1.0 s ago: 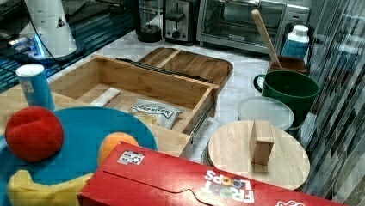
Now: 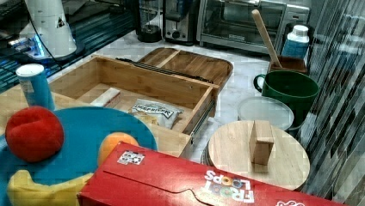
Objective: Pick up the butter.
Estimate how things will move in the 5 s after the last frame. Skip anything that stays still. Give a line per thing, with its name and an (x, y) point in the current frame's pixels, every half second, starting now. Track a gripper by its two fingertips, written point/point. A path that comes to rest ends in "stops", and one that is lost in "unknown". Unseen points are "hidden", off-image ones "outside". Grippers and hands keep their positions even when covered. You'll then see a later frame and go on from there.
white wrapped butter stick: (106, 100) (106, 100) (106, 100) (106, 100) (106, 100) (106, 100) (103, 100) (100, 100) (97, 99) (95, 98) (92, 96)
black robot gripper: (176, 20)/(180, 22) (149, 34)/(154, 35) (123, 47)/(128, 48) (100, 53)/(120, 57) (96, 63)/(123, 69) (92, 73)/(127, 81) (90, 83)/(120, 91) (89, 93)/(111, 100) (88, 99)/(104, 105) (86, 96)/(101, 103) (84, 94)/(99, 101)

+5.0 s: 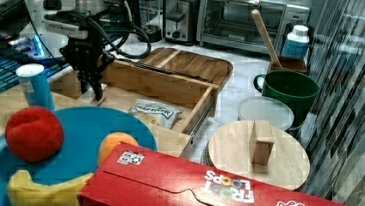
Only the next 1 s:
white wrapped butter stick: (92, 96) (102, 80) (111, 65)
black robot gripper: (84, 94)/(99, 101) (95, 77)/(111, 83) (107, 59)/(122, 66)

